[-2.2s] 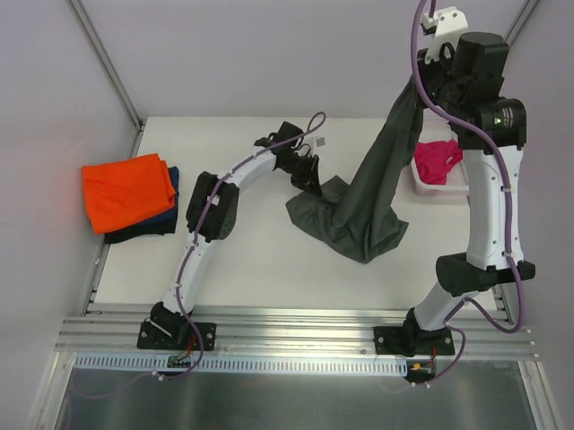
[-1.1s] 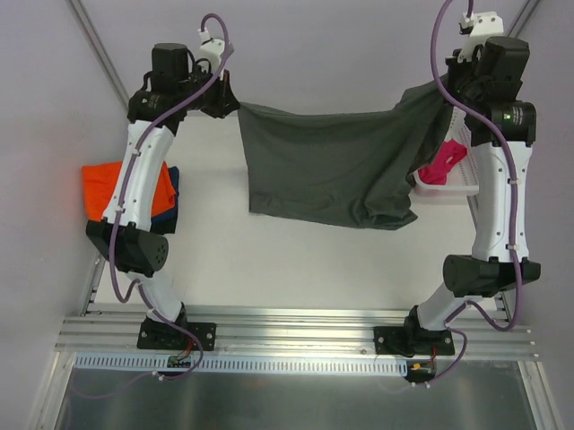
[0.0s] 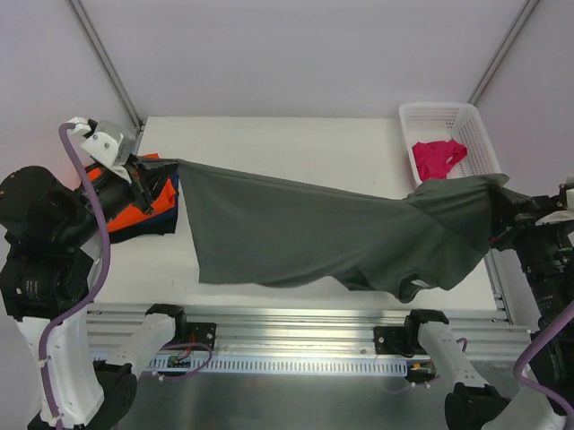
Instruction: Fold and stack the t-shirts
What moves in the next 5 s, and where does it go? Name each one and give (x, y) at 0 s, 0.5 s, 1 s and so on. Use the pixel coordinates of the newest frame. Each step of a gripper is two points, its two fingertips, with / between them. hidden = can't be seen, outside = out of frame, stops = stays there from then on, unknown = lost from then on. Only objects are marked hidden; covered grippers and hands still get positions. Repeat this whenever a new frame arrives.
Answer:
dark grey t-shirt: (339, 230) (339, 224) (335, 194) (328, 180) (366, 186) (331, 227) (332, 207) (319, 192) (316, 194) (317, 199) (317, 200)
robot's left gripper: (176, 157)/(178, 158) (188, 145)/(189, 146) (193, 144)/(194, 145) (204, 136)/(205, 136) (179, 150)/(181, 151) (180, 134)/(181, 135) (216, 142)/(217, 142) (221, 132)/(222, 133) (219, 135)/(220, 136) (220, 149)/(221, 149) (222, 160)/(223, 160)
robot's right gripper: (494, 183)/(494, 183) (497, 140)/(497, 140) (461, 120)/(461, 120) (442, 108)/(442, 108) (494, 155)/(494, 155) (515, 150)/(515, 150) (433, 102)/(433, 102) (390, 123)/(390, 123) (382, 140)/(382, 140) (381, 161)/(381, 161) (380, 171)/(380, 171)

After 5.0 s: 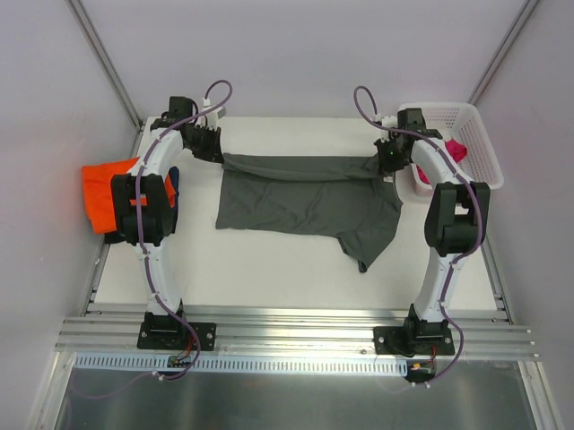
robot's left gripper: (222, 160)/(223, 161) (212, 160)/(234, 164) (213, 144)/(236, 146) (253, 165)/(275, 173) (252, 170)/(274, 173) (254, 176)/(275, 174) (254, 175)/(275, 173) (250, 174)/(272, 173) (249, 168)/(272, 168) stops
robot's right gripper: (380, 173)/(380, 173) (376, 179)/(383, 177) (375, 157)/(387, 153) (362, 162)/(371, 160) (368, 167)/(378, 165) (380, 187)/(390, 186) (376, 162)/(386, 161) (346, 165)/(355, 164) (340, 177)/(350, 177) (338, 185)/(348, 185) (344, 179)/(353, 178)

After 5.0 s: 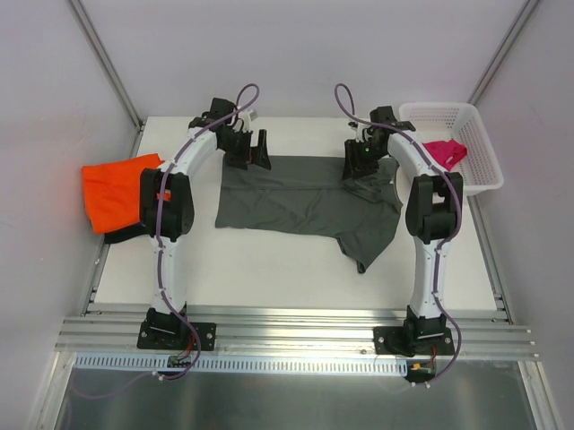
robot's left gripper: (248, 168)/(271, 167) (246, 164)/(269, 164) (247, 154)/(271, 155) (248, 155)/(271, 155) (248, 161)/(271, 161) (247, 161)/(270, 161) (247, 161)/(270, 161) (248, 161)/(271, 161) (248, 159)/(271, 159) (245, 158)/(269, 157) (242, 154)/(266, 155)
robot's right gripper: (344, 179)/(353, 178) (346, 192)/(356, 192) (329, 197)/(339, 196) (344, 199)/(353, 198) (352, 191)/(362, 190) (354, 196)/(363, 195) (360, 195)/(360, 195) (358, 195)/(358, 195) (340, 201)/(343, 201) (348, 200)/(357, 198) (364, 175)/(375, 175)

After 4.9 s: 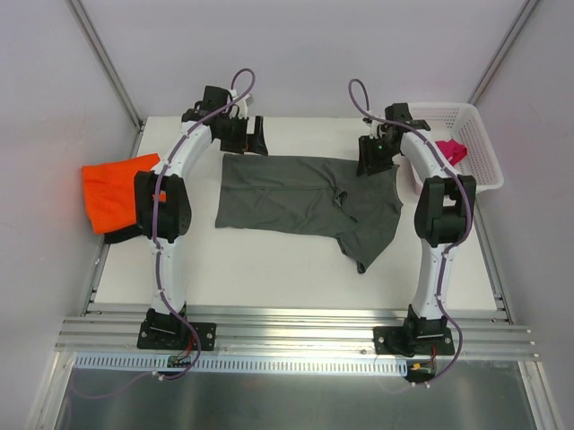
robot's left gripper: (244, 152)/(267, 153) (238, 163)/(261, 163) (237, 163)/(260, 162) (236, 158)/(259, 157) (236, 155)/(260, 155) (217, 117)/(247, 121) (214, 200)/(234, 199) (214, 210)/(235, 207) (212, 209)/(234, 205) stops
robot's right gripper: (358, 175)/(368, 174) (372, 175)/(382, 177) (369, 172)/(381, 174) (371, 163)/(385, 165) (371, 157)/(386, 159) (381, 149)/(400, 151) (371, 264)/(383, 267) (370, 266)/(380, 268) (370, 253)/(376, 254) (366, 254)/(372, 255) (369, 261)/(373, 262)

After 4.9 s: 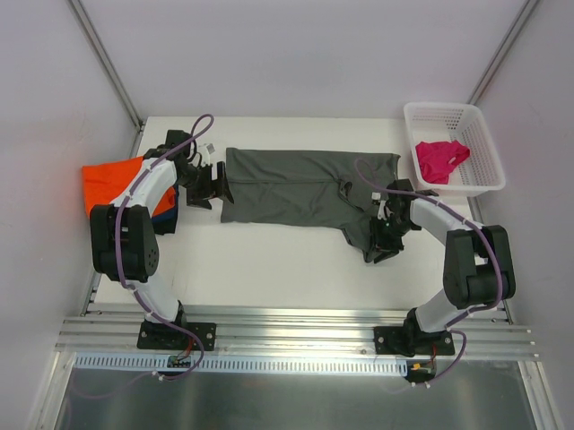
robot's left gripper: (212, 207)/(233, 202) (212, 207)/(233, 201) (214, 215)/(235, 208) (217, 222)/(227, 219) (219, 217)/(229, 212) (224, 220)/(225, 220) (224, 217)/(226, 216) (223, 225)/(227, 223) (225, 223)/(225, 222) (222, 200)/(222, 200) (219, 182)/(220, 181)
robot's right gripper: (368, 260)/(373, 261) (372, 261)/(372, 261) (374, 239)/(374, 239) (377, 239)/(377, 239) (379, 238)/(379, 238) (380, 237)/(380, 237) (381, 230)/(381, 230) (381, 231)/(381, 231) (384, 229)/(384, 229) (385, 209)/(385, 209) (385, 183)/(385, 183)

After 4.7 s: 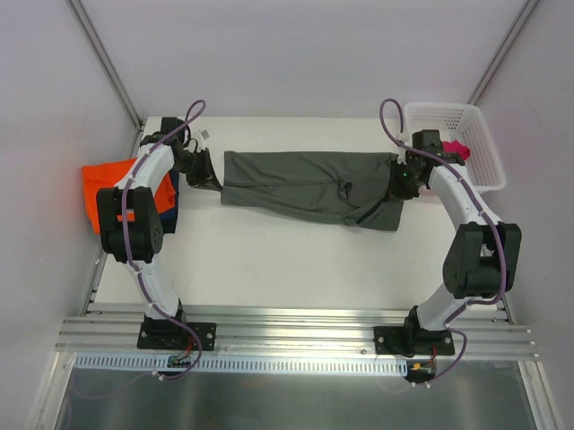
robot's left gripper: (220, 189)/(221, 188) (218, 180)/(219, 180) (212, 178)/(220, 176) (201, 181)/(227, 177) (202, 182)/(226, 178) (202, 185)/(226, 181) stops
robot's right gripper: (385, 200)/(385, 200) (384, 167)/(384, 167) (375, 152)/(375, 152) (368, 168)/(376, 167) (370, 171)/(379, 171) (367, 167)/(375, 167) (364, 171)/(372, 171) (365, 168)/(372, 168) (360, 167)/(366, 167) stops

